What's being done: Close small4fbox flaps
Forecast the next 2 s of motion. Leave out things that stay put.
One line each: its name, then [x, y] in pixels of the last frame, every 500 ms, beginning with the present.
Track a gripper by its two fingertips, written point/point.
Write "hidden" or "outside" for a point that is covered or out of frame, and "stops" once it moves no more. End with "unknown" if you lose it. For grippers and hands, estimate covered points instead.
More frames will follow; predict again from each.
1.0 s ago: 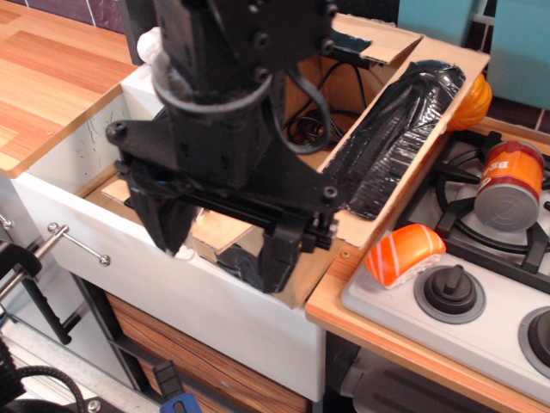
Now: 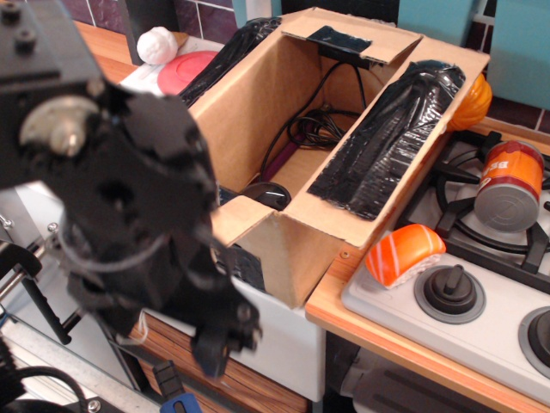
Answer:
cardboard box flap: [194, 205] [194, 205] [198, 177] [214, 167] [230, 157]
black robot gripper: [120, 339]/[212, 377] [168, 301]/[249, 336] [172, 255]/[249, 292] [193, 207]/[265, 243] [214, 159]/[281, 194]

